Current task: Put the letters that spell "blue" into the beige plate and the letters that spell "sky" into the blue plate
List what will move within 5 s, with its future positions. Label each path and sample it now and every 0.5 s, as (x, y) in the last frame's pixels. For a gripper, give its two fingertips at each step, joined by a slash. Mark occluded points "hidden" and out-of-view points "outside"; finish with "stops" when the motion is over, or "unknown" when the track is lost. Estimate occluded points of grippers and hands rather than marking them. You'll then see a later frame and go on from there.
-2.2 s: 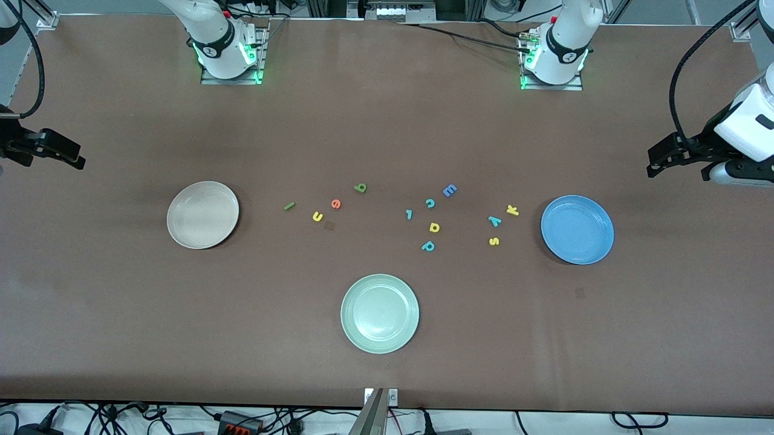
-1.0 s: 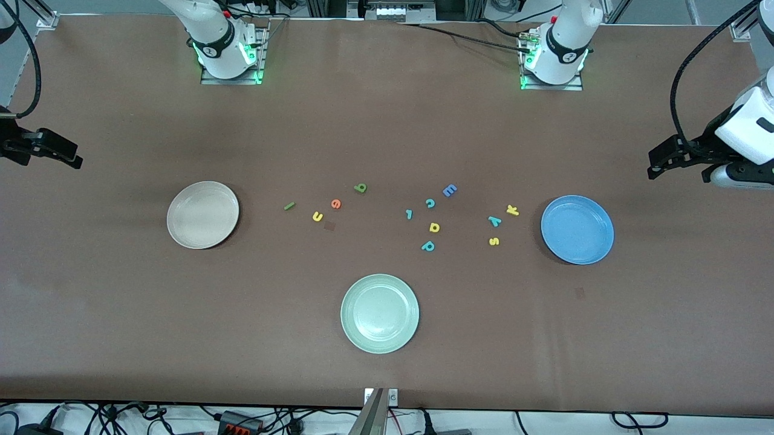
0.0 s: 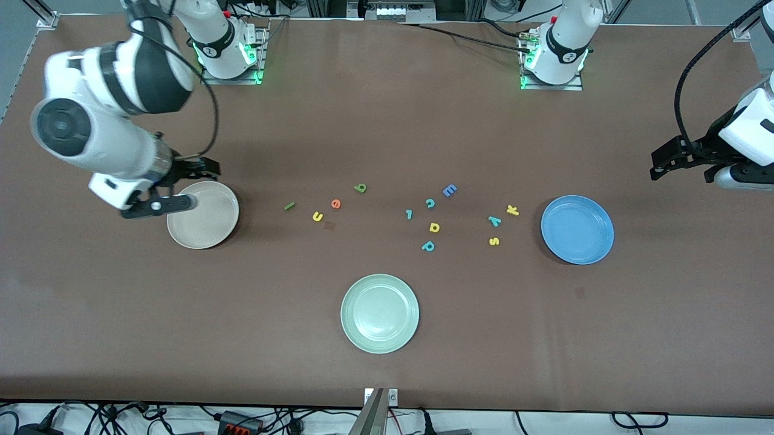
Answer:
robot's left gripper: (654, 176)/(703, 178) (654, 177)/(703, 179) (655, 177)/(705, 179) (656, 177)/(706, 179) (659, 177)/(708, 179) (659, 178)/(708, 179) (662, 178)/(711, 179) (661, 179)/(710, 180) (661, 179)/(709, 180) (652, 180)/(700, 182) (599, 198)/(641, 204)
robot's right gripper: (175, 184)/(215, 178) (240, 190)/(277, 184) (254, 197)/(288, 203) (259, 197)/(286, 214) (257, 198)/(282, 217) (259, 197)/(283, 217) (260, 198)/(284, 218) (263, 198)/(285, 219) (273, 194)/(294, 215) (278, 194)/(295, 211) (283, 198)/(293, 209)

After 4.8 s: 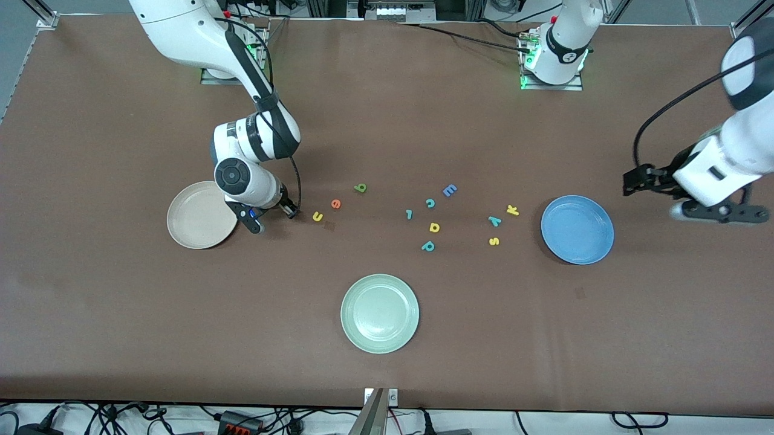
robot's left gripper: (626, 191)/(671, 194) (555, 218)/(594, 226) (496, 239)/(531, 244) (484, 238)/(516, 240) (488, 239)/(509, 240) (488, 243)/(503, 244) (497, 239)/(506, 240) (554, 223)/(565, 223) (559, 222)/(578, 222) (521, 218)/(554, 221) (485, 215)/(516, 217)
robot's right gripper: (281, 195)/(294, 210) (284, 200)/(292, 208) (285, 201)/(292, 209) (288, 206)/(290, 208) (255, 213)/(258, 214) (190, 208)/(193, 210) (193, 209)/(198, 211) (206, 223)/(233, 229) (252, 218)/(284, 223) (289, 214)/(318, 226) (307, 212)/(329, 224)

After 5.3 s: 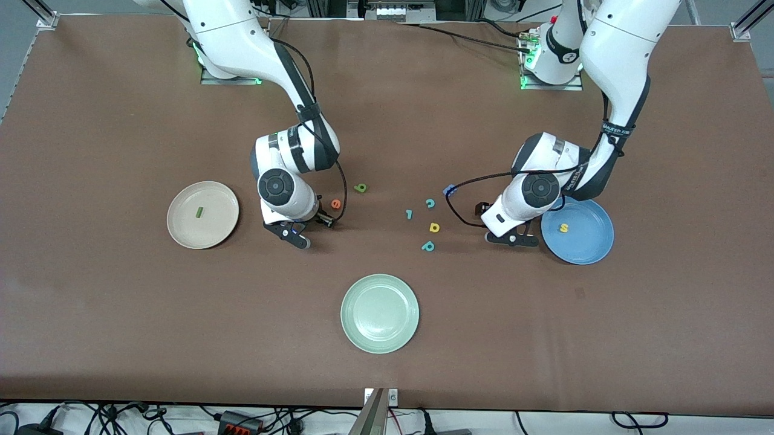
robot's left gripper: (484, 214)/(514, 217) (487, 217)/(508, 220) (491, 219)/(504, 221) (512, 217)/(526, 218) (561, 217)/(575, 219) (551, 214)/(581, 216) (503, 202)/(535, 204) (496, 205)/(526, 210) (500, 209)/(523, 215) (506, 212)/(518, 215) (521, 209)/(534, 211)
robot's right gripper: (310, 212)/(327, 222) (314, 214)/(321, 219) (297, 224)/(304, 228) (230, 218)/(239, 221) (201, 207)/(209, 209) (199, 210)/(223, 217) (257, 207)/(289, 207) (298, 199)/(329, 199) (318, 199)/(345, 206) (322, 201)/(344, 207) (327, 201)/(342, 206)

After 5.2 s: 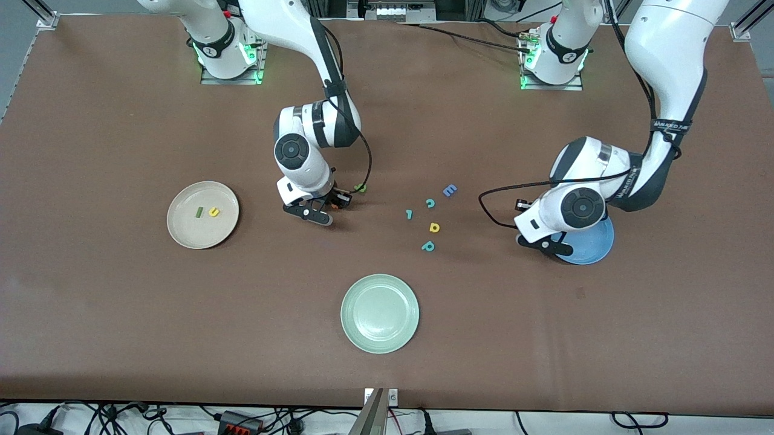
robot's left gripper: (530, 209)/(543, 212) (561, 214)/(575, 217) (555, 218)/(587, 225) (601, 204)/(644, 211) (640, 174)/(691, 176) stops
robot's right gripper: (328, 202)/(341, 206) (329, 205)/(337, 208) (278, 220)/(287, 222) (222, 219)/(231, 220) (216, 212)/(225, 213) (209, 210)/(235, 212) (278, 203)/(309, 196) (339, 192)/(366, 177) (345, 201)/(367, 182) (352, 202)/(370, 186) (353, 199)/(369, 183)

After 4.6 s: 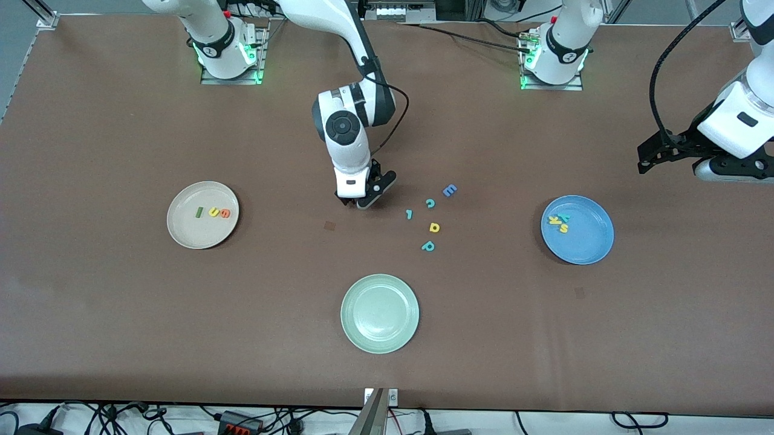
robot's right gripper: (353, 201)/(370, 185) (353, 199)/(368, 184) (358, 193)/(365, 186) (351, 198)/(357, 192) (285, 217)/(294, 213) (214, 207)/(224, 207) (207, 201)/(222, 201) (194, 208)/(226, 208) (178, 225)/(212, 224) (181, 229)/(215, 229) (152, 224)/(191, 224)

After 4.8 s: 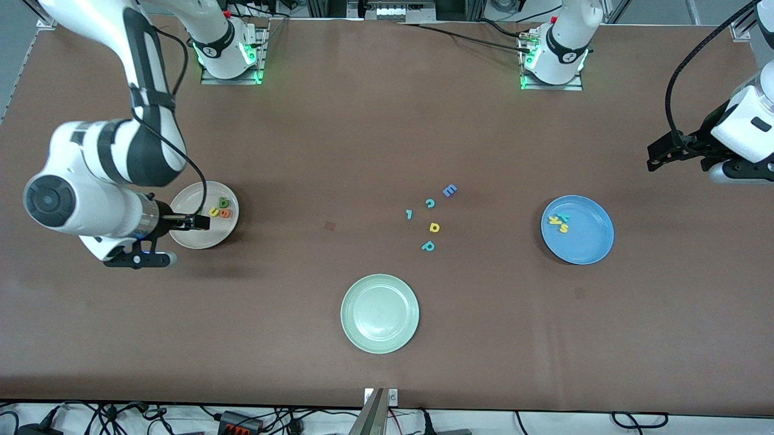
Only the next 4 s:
robot's right gripper: (167, 226)/(204, 226) (103, 220)/(146, 222) (32, 197)/(78, 201) (14, 181)/(63, 185) (21, 173)/(70, 177) (35, 159)/(82, 163) (35, 157)/(83, 160) (32, 154)/(80, 157) (29, 154)/(77, 156)

